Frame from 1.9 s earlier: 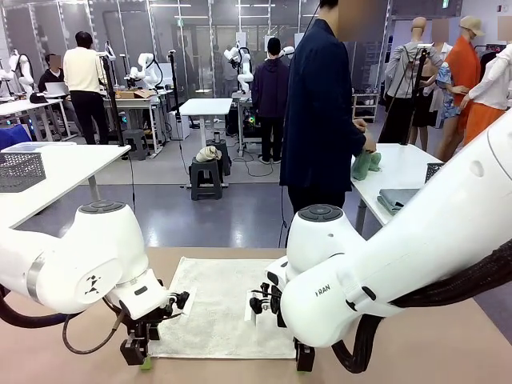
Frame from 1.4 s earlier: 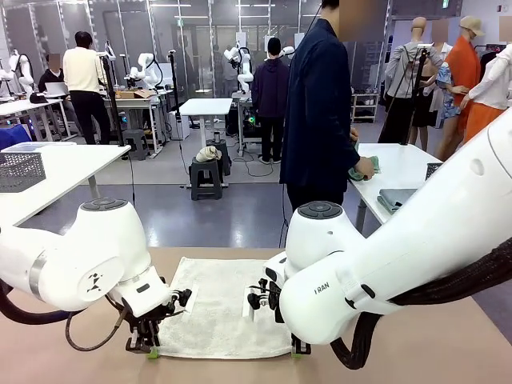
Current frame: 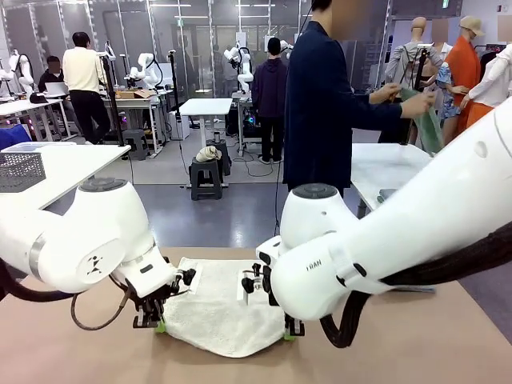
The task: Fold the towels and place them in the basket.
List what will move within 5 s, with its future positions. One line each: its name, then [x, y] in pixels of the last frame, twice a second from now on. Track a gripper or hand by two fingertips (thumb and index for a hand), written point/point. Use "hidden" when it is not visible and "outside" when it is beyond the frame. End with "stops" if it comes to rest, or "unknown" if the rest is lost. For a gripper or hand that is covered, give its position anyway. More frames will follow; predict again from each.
white towel: [228, 306] [229, 299] [229, 292] [231, 281] [233, 270] [233, 269] [233, 267] [233, 270] [232, 272] stops
green towel: [425, 122] hidden hidden hidden [390, 173] [390, 174] [390, 174] [390, 174] hidden hidden [388, 173]
hand on the left: [430, 95]/[435, 99] outside outside outside outside outside [404, 170]/[403, 178] outside [315, 210]/[324, 213] [338, 202]/[344, 204] [310, 211]/[319, 214]
hand on the right: [396, 86]/[401, 89] [374, 110]/[378, 114] [352, 133]/[355, 138] outside outside outside outside outside outside [378, 129]/[384, 132] outside
robot's left gripper: [161, 333]/[162, 331] [164, 313]/[164, 311] [171, 289]/[171, 287] [182, 257]/[182, 256] [188, 229]/[188, 228] [189, 225]/[189, 224] [190, 226]/[190, 224] [185, 235]/[185, 234] [187, 241]/[187, 240] [187, 246]/[188, 236] [178, 232]/[179, 222]
robot's right gripper: [288, 340]/[289, 342] [287, 315]/[287, 317] [286, 293]/[286, 295] [279, 265]/[280, 266] [276, 238]/[276, 239] [276, 234]/[276, 235] [275, 234]/[275, 235] [283, 242]/[283, 243] [288, 253]/[288, 254] [284, 248]/[283, 256] [286, 233]/[285, 245]

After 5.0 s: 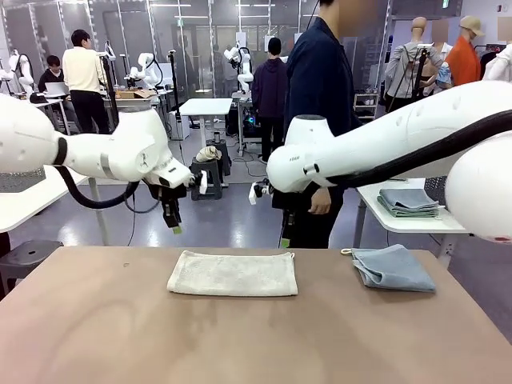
dark gray plastic basket: [472, 191] [472, 191] [472, 191] [472, 191] [471, 191] [468, 189] [464, 188] [462, 187] hidden hidden hidden
hand on the left: [310, 211]/[319, 214] [307, 214]/[317, 218] [312, 211]/[321, 213] [312, 204]/[318, 207] [317, 203]/[322, 208] outside outside outside outside outside [414, 208]/[409, 216]
hand on the right: outside [389, 173]/[397, 170] [378, 168]/[388, 170] [373, 164]/[382, 164] outside outside outside outside outside outside outside
robot's left gripper: [178, 232]/[179, 222] [158, 202]/[160, 193] [122, 212]/[127, 204] [119, 218]/[125, 210] stops
robot's right gripper: [286, 233]/[285, 245] [287, 221]/[274, 226] [287, 226]/[272, 231] [287, 226]/[272, 230] [290, 242]/[271, 242] [295, 261]/[274, 260] [302, 264]/[283, 261] [302, 269]/[283, 266] [299, 270]/[281, 267] [297, 272]/[282, 270] [290, 271]/[288, 271]

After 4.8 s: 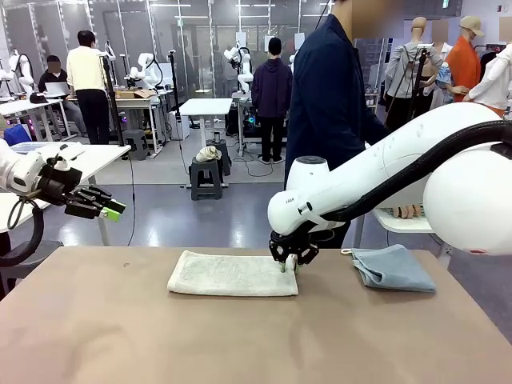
white towel: [233, 274] [234, 274] [244, 275] [267, 275] [272, 274] [266, 269] [256, 272] [249, 275] [245, 276] stops
stack of gray and green towels: [409, 202] [410, 202] [414, 200] hidden [406, 137] [397, 156] hidden hidden hidden hidden hidden
hand on the left: [416, 208]/[412, 217] [411, 208]/[405, 215] [401, 206]/[396, 211] [406, 185]/[401, 192] [416, 126]/[410, 139] outside outside outside [300, 238]/[310, 242] [305, 231]/[314, 235] [311, 223]/[320, 225]
hand on the right: outside outside [372, 144]/[379, 145] [362, 143]/[369, 144] outside outside outside outside outside outside outside
robot's right gripper: [292, 272]/[286, 271] [289, 271]/[287, 271] [295, 269]/[293, 269] [320, 266]/[318, 266] [324, 262]/[322, 262] [307, 228]/[305, 228] [271, 236]/[269, 236] [252, 250]/[250, 250] [234, 252]/[232, 252] [230, 254]/[226, 253] [234, 252]/[218, 247]

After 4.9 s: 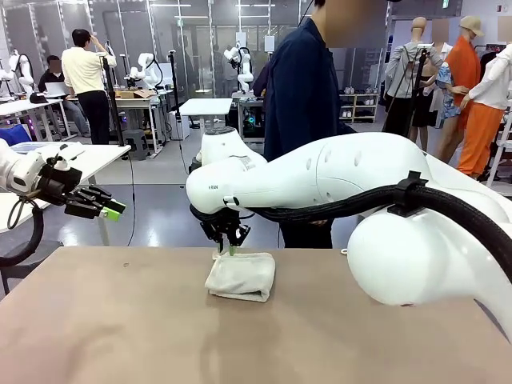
hand on the left: [311, 223]/[319, 226] [312, 222]/[321, 224] [311, 223]/[318, 226] outside outside outside outside outside [293, 204]/[301, 207] outside outside
robot's right gripper: [234, 253]/[219, 249] [244, 249]/[226, 245] [291, 257]/[271, 253] [285, 269]/[266, 262] [285, 269]/[266, 261] [284, 269]/[265, 261] [284, 271]/[265, 263] [280, 278]/[263, 268] [277, 282]/[260, 272] [266, 278]/[262, 276] [266, 277]/[265, 276]

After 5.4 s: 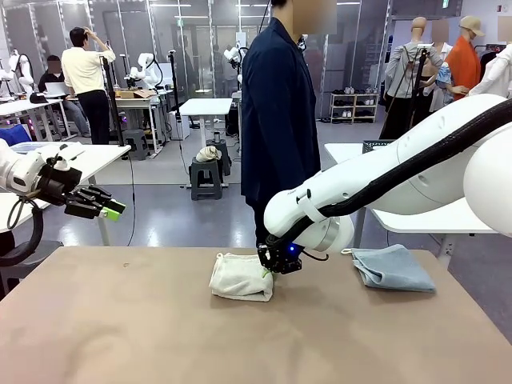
white towel: [242, 277] [262, 270] [303, 255] [352, 241] [366, 238] [366, 239] [370, 242] [382, 249] [386, 255] [388, 257] [390, 258]
hand on the left: outside outside [293, 215]/[302, 217] [292, 214]/[302, 216] [289, 216]/[299, 218] [285, 218]/[295, 220] [282, 219]/[292, 221] [283, 216]/[293, 218] [284, 212]/[294, 214] [272, 219]/[281, 222] [256, 230]/[265, 233]
robot's right gripper: [266, 277]/[265, 277] [271, 269]/[270, 269] [313, 237]/[312, 237] [352, 219]/[350, 219] [367, 215]/[366, 215] [366, 216]/[365, 216] [372, 221]/[371, 220] [398, 232]/[396, 232] [399, 245]/[396, 243] [422, 250]/[406, 246] [443, 220]/[421, 217]

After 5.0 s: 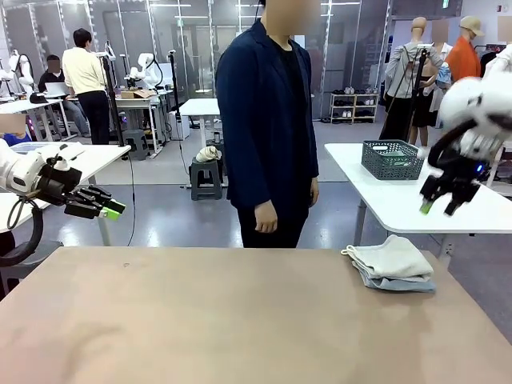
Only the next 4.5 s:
white towel: [390, 258] [390, 258] [390, 258] [390, 258] [390, 258] [389, 258] [393, 233] [392, 183] [387, 142] [394, 151]
light blue towel: [393, 270] [393, 270] [393, 270] [393, 270] [393, 270] [393, 270] [400, 243] [397, 192] [388, 150] [394, 158]
hand on the left: [256, 230]/[265, 233] [239, 234]/[249, 239] [238, 236]/[247, 241] [258, 233]/[266, 239] [261, 225]/[267, 232] [259, 218]/[265, 225] [246, 229]/[253, 236] [260, 241]/[269, 246] [295, 239]/[306, 241] [322, 214]/[330, 215]
hand on the right: [312, 199]/[313, 206] [315, 206]/[318, 212] [325, 214]/[328, 219] [343, 224]/[345, 230] [390, 220]/[391, 231] [407, 241]/[421, 248] [404, 222]/[418, 222] [393, 169]/[395, 171] [380, 131]/[373, 138] [385, 143]/[379, 147]
robot's right gripper: [443, 220]/[421, 217] [490, 148]/[458, 143] [491, 141]/[455, 136] [495, 137]/[459, 132] stops

